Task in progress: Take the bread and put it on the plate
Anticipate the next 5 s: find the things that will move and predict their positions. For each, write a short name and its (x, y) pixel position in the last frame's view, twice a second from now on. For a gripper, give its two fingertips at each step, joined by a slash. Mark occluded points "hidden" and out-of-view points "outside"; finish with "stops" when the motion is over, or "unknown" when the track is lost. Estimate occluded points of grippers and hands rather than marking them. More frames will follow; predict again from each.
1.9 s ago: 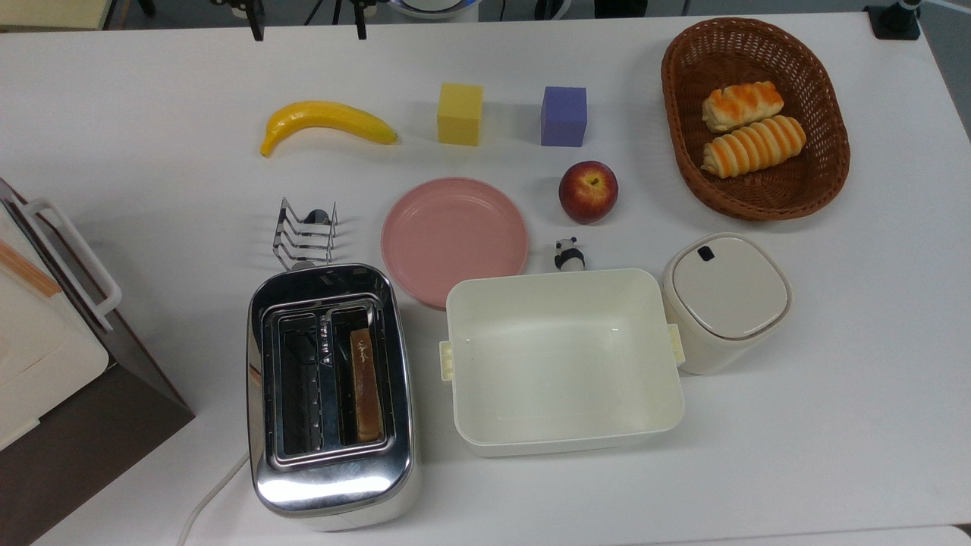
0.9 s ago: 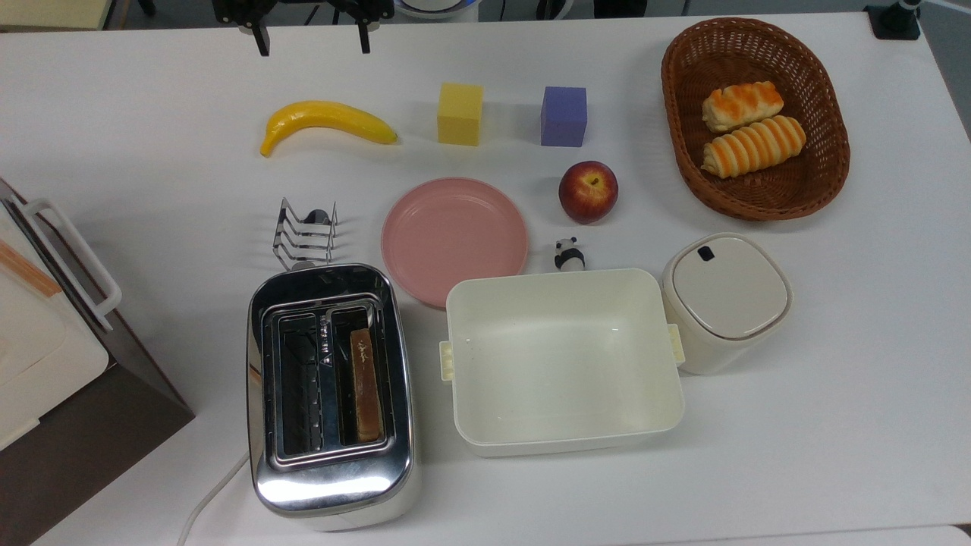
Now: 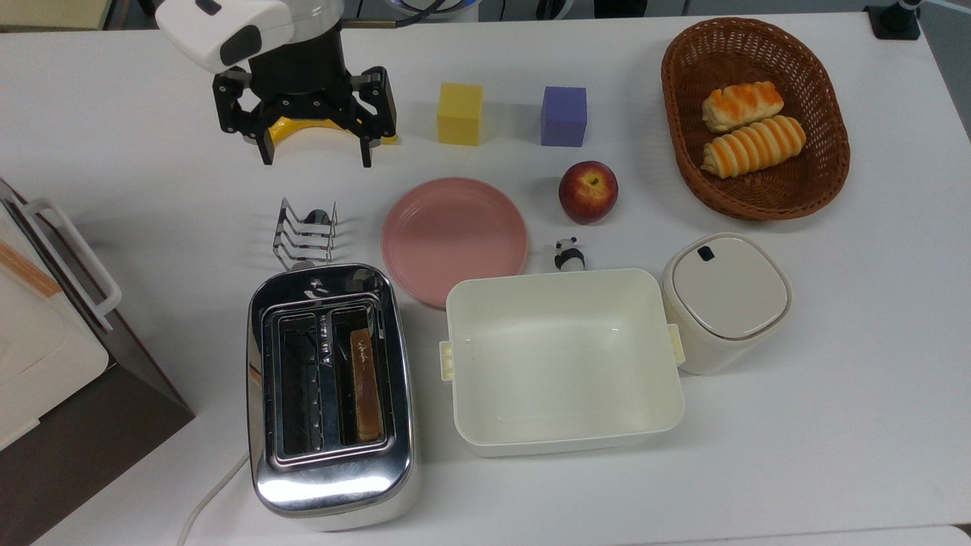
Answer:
gripper: (274, 159)/(364, 161) (265, 177)/(358, 180) (277, 220)/(370, 222) (283, 228)/(376, 232) (271, 241)/(364, 247) (277, 259)/(375, 264) (327, 285)/(420, 284) (331, 297)/(422, 296) (314, 304)/(404, 303) (297, 309)/(387, 310) (293, 320)/(385, 321)

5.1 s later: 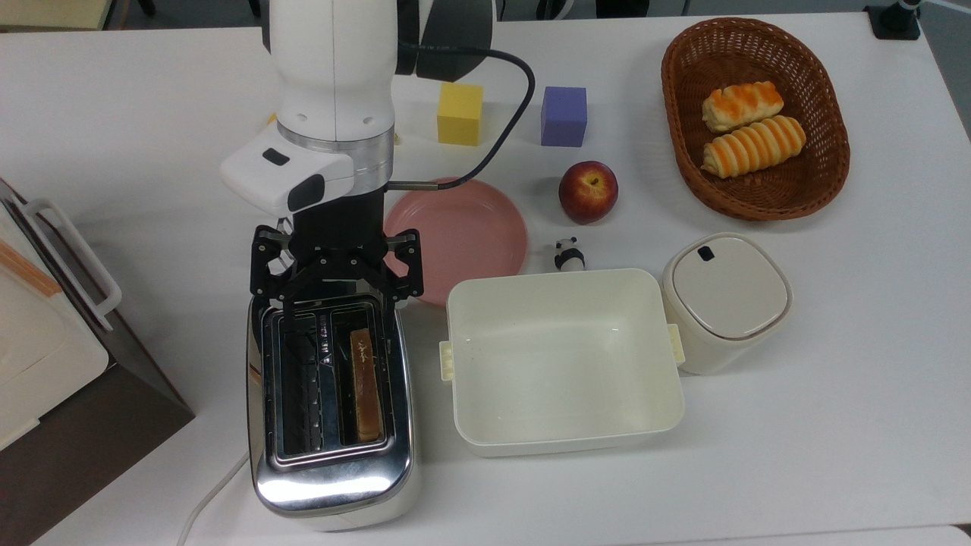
slice of brown bread: (367, 387) (367, 387) (357, 388) (349, 388) (346, 384) (343, 373) (338, 338) (348, 265) (386, 169) (400, 118) (398, 122)
gripper: (294, 324)/(385, 325) (293, 344)/(385, 344) (310, 357)/(372, 356) (335, 360)/(346, 360) (335, 360)/(345, 360) (331, 337)/(341, 338) (327, 286)/(339, 286) (335, 208)/(347, 209) (381, 118)/(393, 118) (394, 74)/(405, 74) (386, 76)/(396, 76)

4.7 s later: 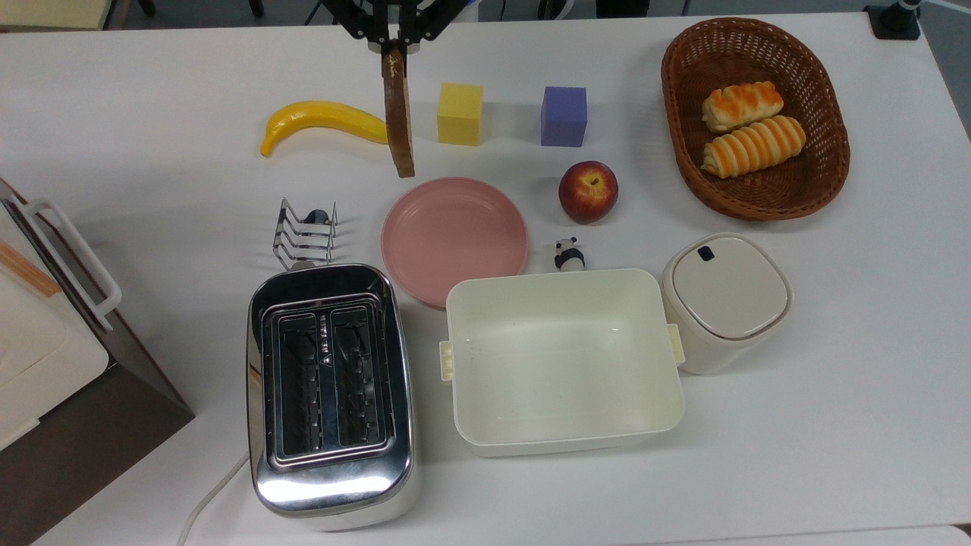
slice of brown bread: (398, 111) (398, 129) (402, 158) (401, 173) (390, 180) (390, 190) (396, 196) (424, 191) (463, 215) stops
gripper: (389, 71)/(399, 71) (389, 91)/(398, 91) (395, 133)/(404, 133) (394, 148)/(403, 147) (383, 151)/(391, 151) (373, 161)/(383, 161) (351, 160)/(405, 159) (338, 156)/(416, 155) (337, 156)/(416, 155) (316, 123)/(400, 125) (307, 67)/(395, 73)

